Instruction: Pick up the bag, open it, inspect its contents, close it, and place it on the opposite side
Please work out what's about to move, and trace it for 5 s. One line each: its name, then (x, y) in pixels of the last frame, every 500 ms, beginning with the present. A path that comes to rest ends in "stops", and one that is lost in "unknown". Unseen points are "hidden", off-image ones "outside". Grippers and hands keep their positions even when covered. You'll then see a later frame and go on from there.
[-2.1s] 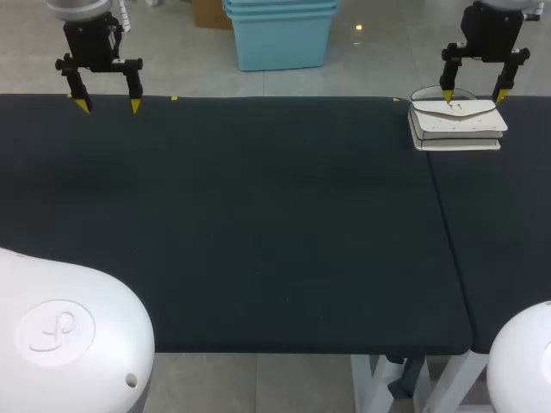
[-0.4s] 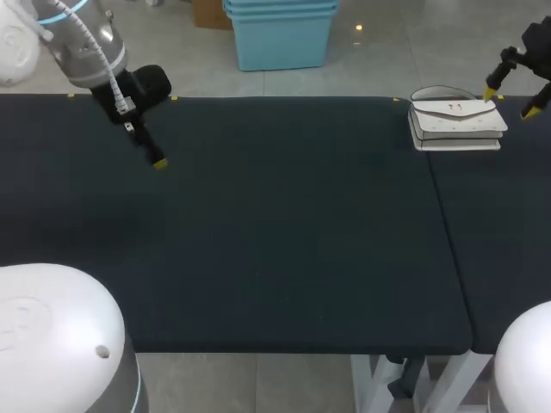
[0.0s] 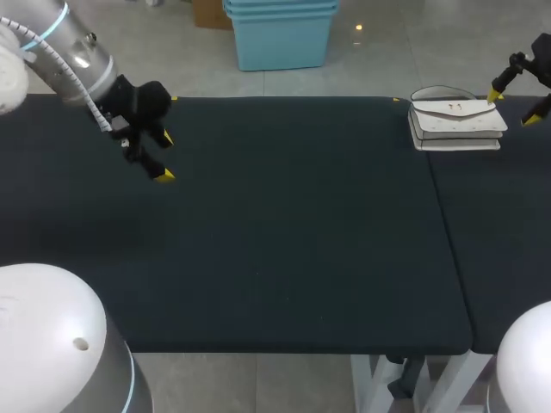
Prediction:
white handbag: (456, 123) (456, 123) (456, 123) (456, 123) (452, 124) (445, 124) (438, 125) (424, 131) (407, 139) (394, 149) (369, 160)
robot's left gripper: (165, 157) (185, 166) (198, 165) stops
robot's right gripper: (511, 110) (511, 116) (513, 118) (513, 117) (505, 113) (496, 120) (485, 125) (461, 129) (445, 137) (440, 141) (408, 161)

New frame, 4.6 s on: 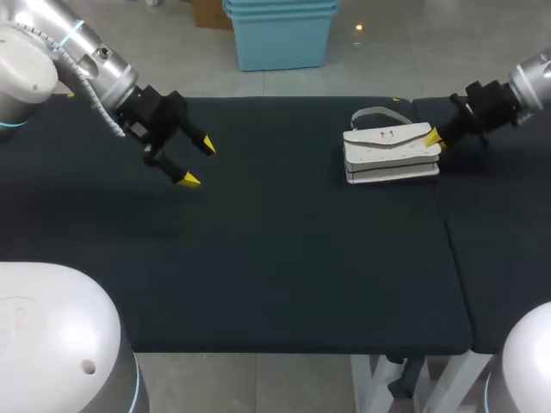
white handbag: (392, 151) (363, 162) (335, 174) (307, 186) (295, 189) (292, 194) stops
robot's left gripper: (201, 164) (201, 164) (201, 164) (201, 164) (201, 164) (201, 164) (201, 164) (201, 164) (206, 159) (214, 148) (216, 145)
robot's right gripper: (433, 144) (404, 168) (373, 182) (351, 189) (338, 192) (337, 197) (334, 194) (345, 186) (362, 163) (362, 152) (343, 154)

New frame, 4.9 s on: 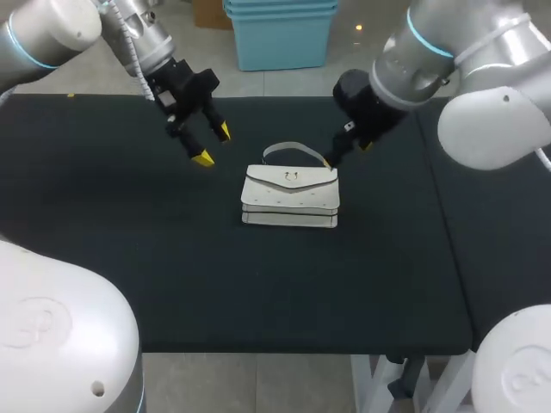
robot's left gripper: (216, 146) (215, 140) (218, 141) (222, 139) (225, 143) (226, 144) (228, 145) (232, 147) (237, 150) (246, 153) (260, 164)
robot's right gripper: (348, 153) (328, 171) (322, 203) (311, 208) (310, 204) (317, 205) (321, 201) stops

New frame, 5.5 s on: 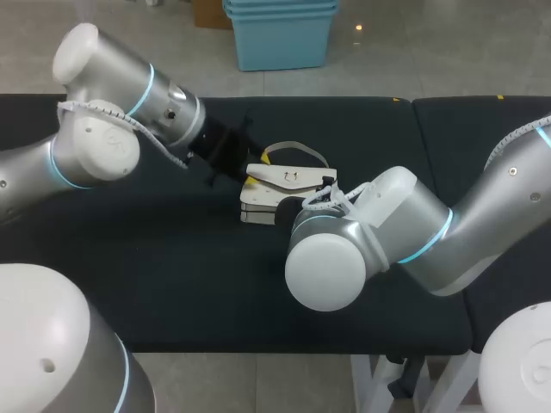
white handbag: (289, 193) (289, 193) (294, 190) (292, 186) (290, 186) (289, 188) (289, 188) (289, 188) (289, 187) (289, 185) (289, 181)
robot's left gripper: (259, 169) (263, 174) (267, 170) (266, 155) (264, 144) (265, 153) (270, 158) (280, 155) (283, 156) stops

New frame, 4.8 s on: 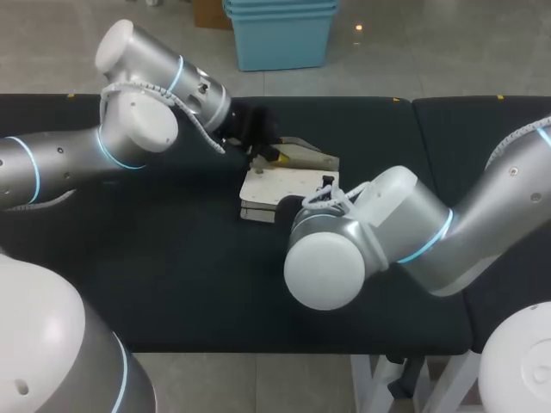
white handbag: (289, 184) (288, 176) (286, 169) (285, 161) (282, 157) (282, 158) stops
robot's left gripper: (284, 154) (283, 146) (283, 140) (279, 121) (277, 116) (277, 118) stops
robot's right gripper: (322, 205) (324, 192) (327, 179) (322, 163) (317, 147) (322, 142) (310, 134) (310, 145) (306, 157) stops

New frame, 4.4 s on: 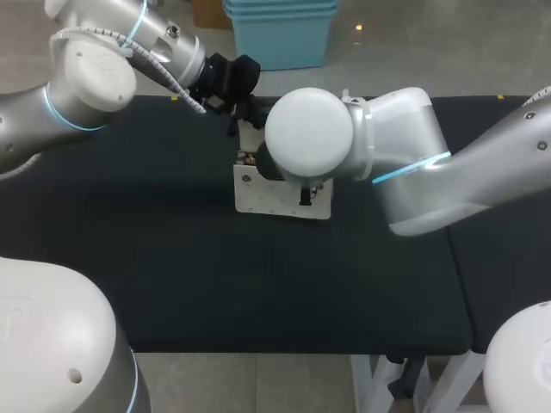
robot's right gripper: (306, 165) (309, 153) (308, 164) (309, 160) (309, 162) (311, 169) (312, 172) (312, 172) (312, 171) (312, 159) (313, 133)

